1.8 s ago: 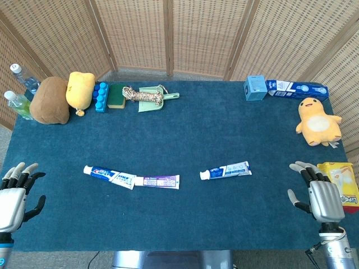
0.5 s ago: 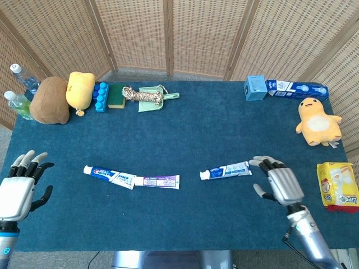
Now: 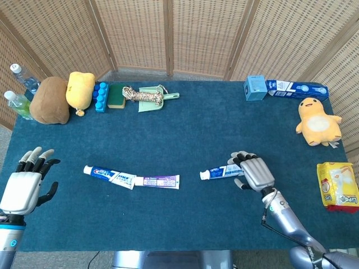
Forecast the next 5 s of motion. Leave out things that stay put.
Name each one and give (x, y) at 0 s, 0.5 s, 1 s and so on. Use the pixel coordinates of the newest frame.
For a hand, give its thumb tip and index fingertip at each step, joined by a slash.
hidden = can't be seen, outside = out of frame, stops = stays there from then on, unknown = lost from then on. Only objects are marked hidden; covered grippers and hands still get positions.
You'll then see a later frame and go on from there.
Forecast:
blue and white toothpaste tube with flip cap: (226, 171) (226, 171) (226, 171) (224, 173) (220, 171) (217, 170) (217, 169) (214, 175) (206, 181) (196, 186) (190, 189)
left robot hand: (56, 183)/(60, 161) (56, 182)/(59, 161) (54, 183)/(57, 161) (52, 182)/(54, 161) (50, 183)/(53, 162) (50, 184)/(52, 163) (61, 183)/(65, 162) (88, 180)/(95, 160) (117, 180)/(127, 162) (138, 181)/(149, 164) (154, 186)/(165, 168)
right robot hand: (236, 180)/(228, 163) (236, 177)/(228, 161) (236, 177)/(230, 162) (234, 177)/(230, 165) (230, 177)/(228, 166) (227, 177)/(226, 167) (230, 181)/(227, 167) (230, 189)/(224, 173) (224, 195)/(216, 178) (215, 199)/(207, 182) (210, 201)/(201, 185)

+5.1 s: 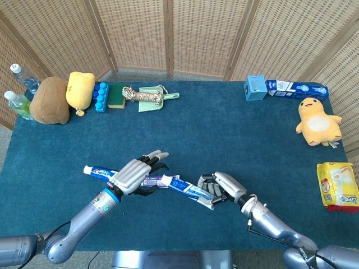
blue and white toothpaste tube with flip cap: (188, 190) (188, 191) (190, 190) (190, 190) (191, 189) (192, 186) (194, 178) (196, 172) (213, 168) (240, 166) (240, 170)
left robot hand: (156, 187)/(168, 169) (162, 187)/(171, 174) (161, 187)/(170, 173) (161, 186)/(169, 174) (160, 184)/(168, 174) (158, 183)/(165, 173) (157, 183)/(163, 173) (158, 183)/(165, 173) (130, 169)/(139, 151) (73, 175)/(77, 155) (50, 177)/(51, 156)
right robot hand: (209, 202)/(200, 186) (208, 203)/(199, 187) (209, 202)/(201, 186) (210, 202)/(201, 186) (211, 200)/(202, 184) (212, 196)/(203, 181) (213, 189)/(206, 174) (215, 184)/(209, 169) (230, 180)/(225, 165) (256, 179)/(252, 164) (259, 177)/(253, 164)

